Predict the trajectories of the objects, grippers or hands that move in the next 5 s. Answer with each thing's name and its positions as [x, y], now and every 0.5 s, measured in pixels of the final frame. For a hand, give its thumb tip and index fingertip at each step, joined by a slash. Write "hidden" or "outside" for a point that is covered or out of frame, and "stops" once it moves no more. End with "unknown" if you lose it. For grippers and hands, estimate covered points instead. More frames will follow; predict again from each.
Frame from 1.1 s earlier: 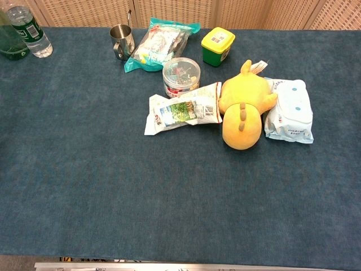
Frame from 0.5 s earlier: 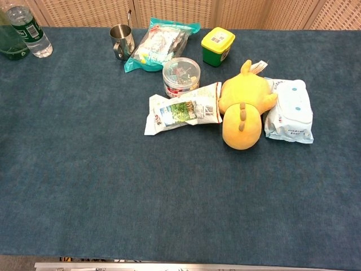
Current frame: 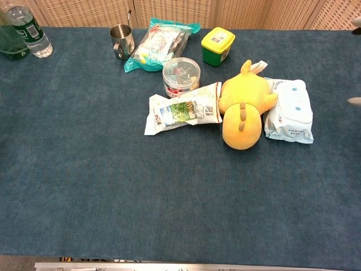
robot hand: [348, 100]/[353, 23] [286, 90]/[283, 35] [249, 96]/[244, 51] [227, 103]/[223, 61] [223, 102]/[222, 63] [224, 95]/[224, 57] [217, 95]/[217, 57] [214, 100]/[214, 63] [223, 94]/[225, 58] [232, 82]/[235, 45] [233, 80]/[235, 43]

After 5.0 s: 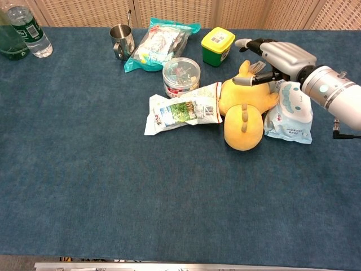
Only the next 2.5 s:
robot hand: [233, 80]/[235, 43] [221, 81]/[223, 55] [225, 76]/[229, 52] [259, 72]/[265, 35] [311, 75]/[321, 13] outside

